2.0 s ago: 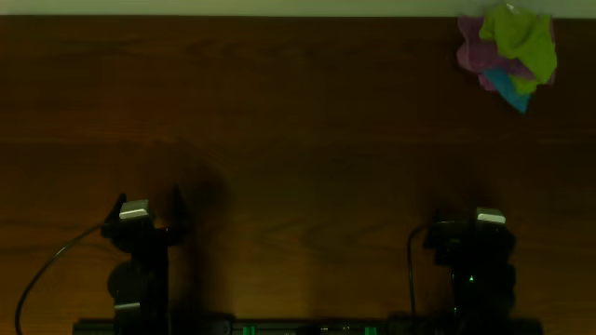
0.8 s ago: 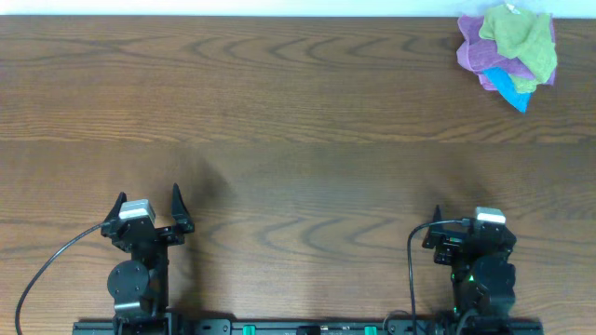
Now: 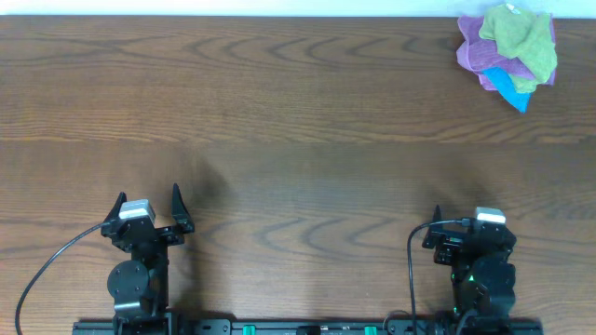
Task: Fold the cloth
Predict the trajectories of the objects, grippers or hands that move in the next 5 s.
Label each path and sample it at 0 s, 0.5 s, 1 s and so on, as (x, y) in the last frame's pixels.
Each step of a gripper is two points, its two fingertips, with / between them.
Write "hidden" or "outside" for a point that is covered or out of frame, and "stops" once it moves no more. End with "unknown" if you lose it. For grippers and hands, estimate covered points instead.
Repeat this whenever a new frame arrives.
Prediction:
green cloth with white tag: (521, 39) (521, 39) (521, 39) (521, 39) (521, 39) (521, 39) (521, 39) (521, 39) (520, 39) (519, 39) (490, 62)
robot's right gripper: (438, 208)/(489, 215) (438, 208)/(489, 215) (438, 208)/(489, 215) (438, 208)/(489, 215) (442, 195)/(493, 206) (467, 158)/(519, 172) (473, 94)/(522, 111) (511, 58)/(558, 75) (515, 34)/(558, 48) (525, 33)/(525, 33) (513, 32)/(513, 32)

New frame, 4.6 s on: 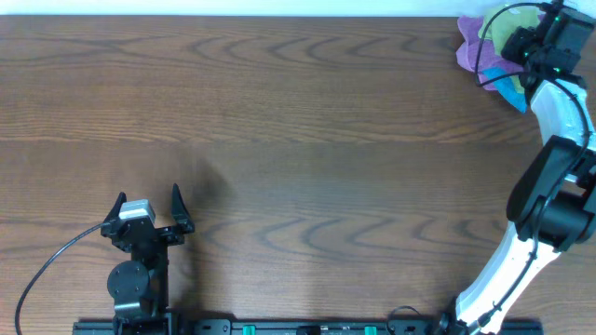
green cloth with white tag: (519, 39) (483, 67) (447, 96) (396, 127) (345, 159) (323, 156) (324, 133) (331, 112) (337, 105) stops
robot's right gripper: (521, 32)/(521, 32) (515, 22)/(515, 22) (469, 48)/(469, 48) (375, 89)/(375, 89) (319, 138)/(319, 138) (308, 114)/(308, 114) (326, 87)/(326, 87) (338, 58)/(381, 49) (340, 133)/(372, 123) (349, 147)/(380, 137) (355, 173)/(386, 163)

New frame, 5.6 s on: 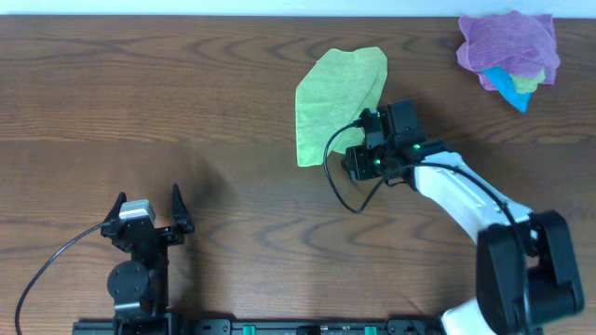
green cloth with white tag: (338, 103) (338, 103) (338, 103) (338, 103) (337, 109) (342, 124) (346, 132) (350, 137) stops
robot's right gripper: (343, 163)/(363, 159) (349, 151)/(366, 150) (347, 150)/(364, 150) (345, 150)/(355, 150) (354, 163)/(354, 163) (382, 174)/(382, 174) (393, 192)/(439, 191) (367, 134)/(393, 134) (345, 103)/(351, 104) (332, 95)/(332, 95) (332, 102)/(332, 102)

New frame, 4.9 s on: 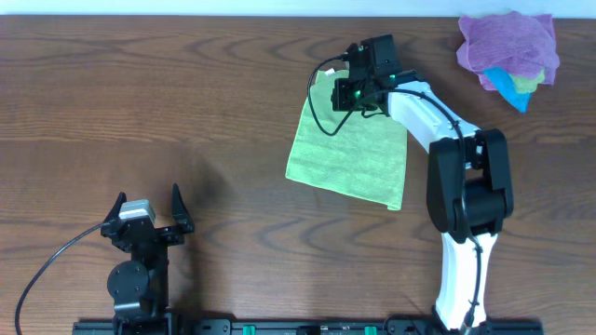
green cloth with white tag: (352, 140) (348, 140) (337, 143) (328, 146) (319, 150) (312, 153) stops
robot's right gripper: (333, 98)/(333, 98) (332, 106)/(332, 106) (307, 115)/(307, 115) (270, 137)/(270, 137) (279, 127)/(279, 127) (300, 110)/(301, 110) (330, 112)/(340, 110) (334, 87)/(349, 84) (329, 91)/(344, 88) (325, 94)/(341, 92) (321, 98)/(334, 96)

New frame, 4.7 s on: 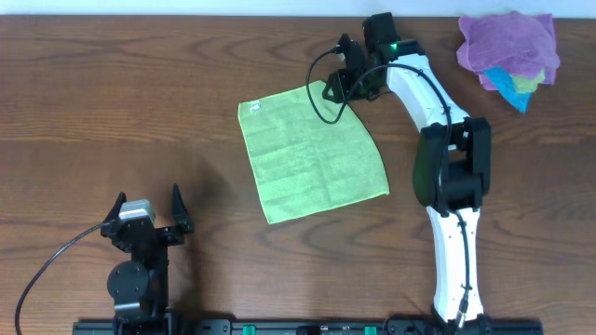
robot's right gripper: (324, 95)/(339, 92) (320, 98)/(329, 97) (314, 97)/(319, 97) (313, 68)/(317, 68) (340, 95)/(353, 94) (364, 107)/(383, 105) (374, 91)/(397, 87) (395, 87)/(427, 78) (363, 157)/(385, 148) (309, 197)/(309, 197) (287, 206)/(287, 206)

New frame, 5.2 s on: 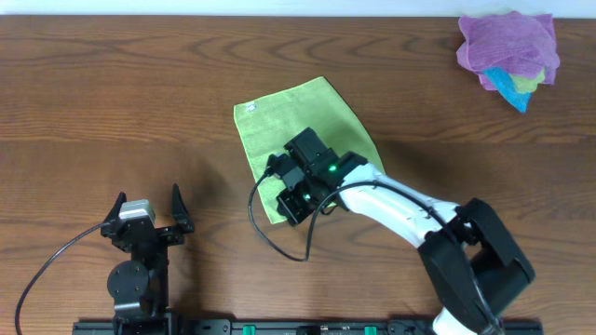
green cloth with white tag: (310, 151) (310, 151) (310, 152) (310, 160) (310, 177) (309, 193) stops
robot's left gripper: (125, 191)/(175, 185) (125, 191)/(175, 185) (125, 191)/(175, 185) (125, 191)/(175, 185) (125, 191)/(175, 185) (125, 191)/(175, 185) (125, 191)/(175, 185) (125, 191)/(175, 185) (125, 191)/(175, 185) (133, 192)/(176, 182) (154, 194)/(170, 178)
robot's right gripper: (279, 213)/(279, 213) (274, 216)/(274, 216) (279, 214)/(279, 214) (296, 230)/(296, 230) (306, 255)/(306, 255) (312, 275)/(312, 275) (299, 257)/(299, 257) (311, 198)/(311, 198) (362, 196)/(362, 196) (378, 250)/(426, 219) (370, 261)/(415, 228)

